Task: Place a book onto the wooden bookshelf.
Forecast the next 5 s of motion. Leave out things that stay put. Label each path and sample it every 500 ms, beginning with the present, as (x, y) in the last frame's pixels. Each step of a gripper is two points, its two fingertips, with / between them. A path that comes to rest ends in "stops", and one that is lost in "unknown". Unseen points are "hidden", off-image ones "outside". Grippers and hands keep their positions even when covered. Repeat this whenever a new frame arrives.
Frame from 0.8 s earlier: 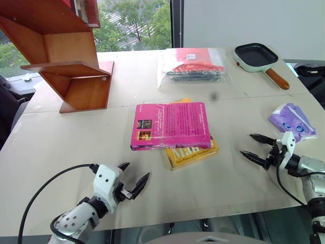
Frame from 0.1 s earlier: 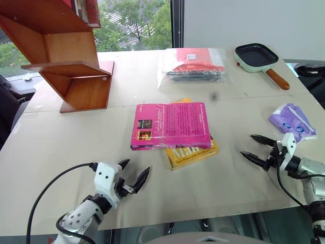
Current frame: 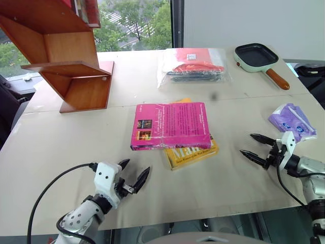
pink book: (171, 126) (169, 126) (171, 127) (167, 129) (163, 131) (166, 130) (170, 129) (174, 129) (176, 130) (175, 124) (169, 48)
left gripper: (129, 159)/(150, 167) (128, 153)/(147, 165) (118, 155)/(137, 172) (115, 152)/(133, 172) (111, 149)/(130, 171) (130, 149)/(140, 165) (154, 146)/(154, 153) (165, 130)/(164, 142) (167, 127)/(166, 135) (165, 126)/(163, 133) (144, 56)/(153, 68)
right gripper: (240, 150)/(250, 134) (223, 116)/(234, 102) (203, 98)/(203, 95) (203, 107)/(204, 105) (204, 117)/(205, 114) (228, 139)/(225, 124) (261, 169)/(253, 136) (262, 169)/(259, 130) (276, 167)/(280, 128) (277, 163)/(281, 125) (267, 116)/(270, 83)

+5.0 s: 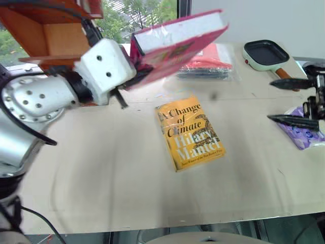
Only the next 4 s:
pink book: (169, 48) (95, 35) (67, 50) (64, 52) (55, 52) (50, 48) (53, 48) (58, 50) (61, 50)
left gripper: (144, 56)/(153, 68) (95, 24)/(93, 39) (57, 45)/(58, 56) (55, 46)/(56, 58) (46, 48)/(47, 58) (43, 42)/(45, 56) (40, 39)/(43, 57) (36, 38)/(41, 58) (30, 29)/(48, 52)
right gripper: (267, 116)/(270, 83) (255, 80)/(255, 55) (239, 74)/(243, 56) (237, 67)/(242, 50) (239, 58)/(243, 43) (246, 51)/(247, 36) (250, 54)/(248, 38) (252, 59)/(250, 43) (252, 80)/(252, 63)

